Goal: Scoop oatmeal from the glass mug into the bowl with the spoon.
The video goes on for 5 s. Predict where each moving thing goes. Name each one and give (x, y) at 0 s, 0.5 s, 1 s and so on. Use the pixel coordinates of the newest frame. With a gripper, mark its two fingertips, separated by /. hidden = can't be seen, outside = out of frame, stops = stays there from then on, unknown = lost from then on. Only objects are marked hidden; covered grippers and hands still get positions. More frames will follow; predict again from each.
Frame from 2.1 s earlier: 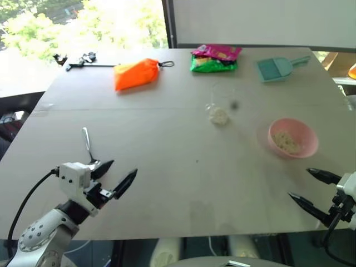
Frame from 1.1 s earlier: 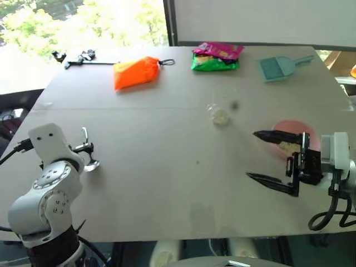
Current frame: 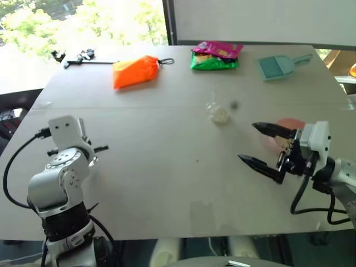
metal spoon: (87, 143) (160, 116) (181, 114) (183, 115) (183, 114) (198, 121) (224, 134) (244, 144) (245, 142) (244, 139) (250, 116)
left gripper: (82, 146)/(88, 145) (160, 112)/(164, 114) (182, 110)/(185, 113) (185, 112)/(188, 115) (185, 110)/(188, 113) (170, 100)/(183, 109) (172, 101)/(192, 110) (187, 111)/(208, 114) (187, 103)/(204, 105) (195, 97)/(199, 98) (194, 90)/(198, 92)
right gripper: (237, 155)/(251, 124) (200, 128)/(216, 113) (189, 110)/(202, 105) (187, 105)/(194, 102) (188, 103)/(192, 101) (207, 110)/(210, 108) (233, 122)/(236, 121) (253, 132)/(256, 130) (254, 130)/(257, 129) (253, 128)/(257, 126) (261, 105)/(264, 103)

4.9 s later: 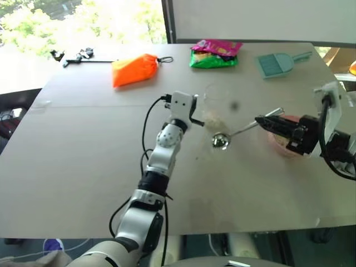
metal spoon: (245, 130) (264, 74) (256, 78) (242, 91) (262, 87) (280, 87) (280, 91) (290, 87) (308, 86) (319, 92) (328, 112)
glass mug: (215, 107) (220, 89) (230, 90) (234, 95) (253, 93) (270, 93) (269, 98) (268, 100) (265, 106) (264, 107) (260, 107)
left gripper: (193, 95)/(197, 96) (201, 76)/(205, 77) (212, 74)/(216, 76) (218, 78)/(221, 81) (236, 75)/(239, 77) (252, 75)/(256, 77) (252, 77)/(255, 80) (251, 78)/(254, 81) (249, 87)/(252, 89) (248, 88)/(251, 90) (245, 87)/(249, 89)
right gripper: (255, 119)/(258, 117) (277, 63)/(280, 61) (261, 70)/(265, 68) (240, 87)/(244, 84) (268, 77)/(271, 75) (291, 72)/(294, 70) (293, 78)/(296, 76) (307, 73)/(310, 71) (326, 73)/(329, 71) (342, 81)/(345, 78) outside

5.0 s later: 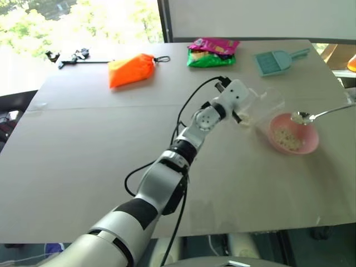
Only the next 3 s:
metal spoon: (328, 112) (315, 109) (310, 62) (266, 74) (196, 96) (156, 105) (152, 111)
glass mug: (260, 107) (257, 105) (253, 98) (241, 88) (191, 101) (151, 108) (148, 114)
left gripper: (245, 87)/(249, 89) (243, 85)/(246, 87) (236, 80)/(240, 82) (221, 70)/(225, 73) (168, 86)/(172, 88) (129, 103)/(133, 104) (111, 114)/(133, 115)
right gripper: outside (324, 94)/(328, 92) (341, 37)/(344, 35) (279, 59)/(282, 57) (233, 66)/(249, 60) (251, 154)/(269, 136) (248, 155)/(264, 137)

